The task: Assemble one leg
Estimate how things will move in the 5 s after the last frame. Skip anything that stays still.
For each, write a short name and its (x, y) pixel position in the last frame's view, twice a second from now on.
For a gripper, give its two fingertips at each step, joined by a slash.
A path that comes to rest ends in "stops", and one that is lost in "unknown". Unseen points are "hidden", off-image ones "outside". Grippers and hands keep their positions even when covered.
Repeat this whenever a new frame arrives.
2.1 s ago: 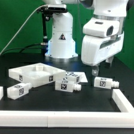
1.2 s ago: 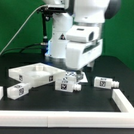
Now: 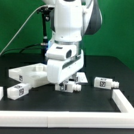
white tagged table leg: (67, 86) (72, 84) (89, 65) (93, 66) (105, 68) (104, 74) (103, 77) stops
gripper: (63, 91)/(71, 84) (69, 85)/(72, 82) (88, 66)/(91, 65) (87, 67)/(90, 65) (104, 69)/(106, 68) (102, 76)/(104, 75) (100, 79)/(105, 76) (91, 68)/(98, 65) (75, 60)/(82, 58) (74, 60)/(81, 58) (37, 63)/(49, 60)

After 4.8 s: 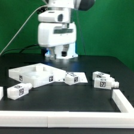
white square tabletop: (37, 75) (37, 75) (37, 75) (37, 75) (37, 75) (37, 75) (35, 76) (46, 62) (75, 77) (77, 83) (83, 91)
gripper: (53, 59)/(62, 57) (34, 63)/(46, 60) (19, 67)/(33, 64) (12, 79)/(27, 74) (10, 82)/(25, 78) (15, 81)/(20, 79) (17, 79)/(18, 79) (24, 64)/(25, 64) (46, 76)/(47, 76) (47, 81)/(48, 81) (52, 88)/(54, 88)

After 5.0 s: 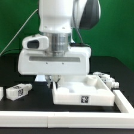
white square tabletop: (83, 91) (94, 100) stops
gripper: (52, 88)/(54, 88) (63, 100)/(64, 100) (63, 101)/(65, 101) (57, 101)/(70, 102) (54, 75)/(76, 75) (55, 75)/(77, 76) (59, 73)/(76, 75) (61, 72)/(76, 75) (60, 70)/(73, 73) (62, 72)/(74, 76) (63, 74)/(75, 79)

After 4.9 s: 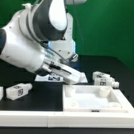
white tagged table leg: (74, 79) (74, 79) (74, 79) (78, 67) (85, 64) (92, 63) (99, 62) (106, 65) (112, 69) (111, 75) (113, 77)
gripper: (63, 74)/(74, 78) (68, 75)/(79, 80) (71, 76)/(76, 79) (75, 63)/(81, 64) (76, 63)/(83, 63) (89, 60)/(97, 59) (94, 60)/(104, 60) (104, 64)/(116, 63) (105, 67)/(116, 66) (104, 71)/(115, 70) (109, 75)/(120, 75)

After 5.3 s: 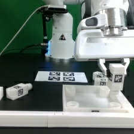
white square tabletop: (94, 101) (94, 101) (94, 101) (94, 101) (94, 101) (93, 101) (91, 100) (91, 100) (91, 100) (91, 100) (93, 102)
white tagged table leg: (116, 80) (122, 86) (118, 88) (118, 88) (117, 90) (116, 93) (115, 93) (115, 93) (114, 93) (113, 93) (116, 94)
gripper: (110, 77)/(120, 76) (116, 83)/(127, 82) (113, 85)/(123, 85) (111, 85)/(121, 85) (111, 86)/(121, 86) (109, 90)/(120, 90) (106, 90)/(121, 90) (105, 83)/(129, 82) (104, 86)/(124, 86) (108, 86)/(120, 86) (112, 86)/(122, 89)

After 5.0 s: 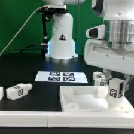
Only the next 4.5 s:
white tagged table leg: (116, 94) (118, 96) (118, 96) (117, 96) (117, 96) (117, 96) (118, 96) (118, 97) stops
gripper: (112, 86)/(122, 89) (116, 87)/(123, 90) (108, 86)/(133, 90) (105, 89)/(131, 89) (112, 89)/(124, 90) (111, 89)/(121, 91) (115, 88)/(118, 91) (111, 87)/(130, 92) (109, 88)/(133, 91) (111, 89)/(133, 91)

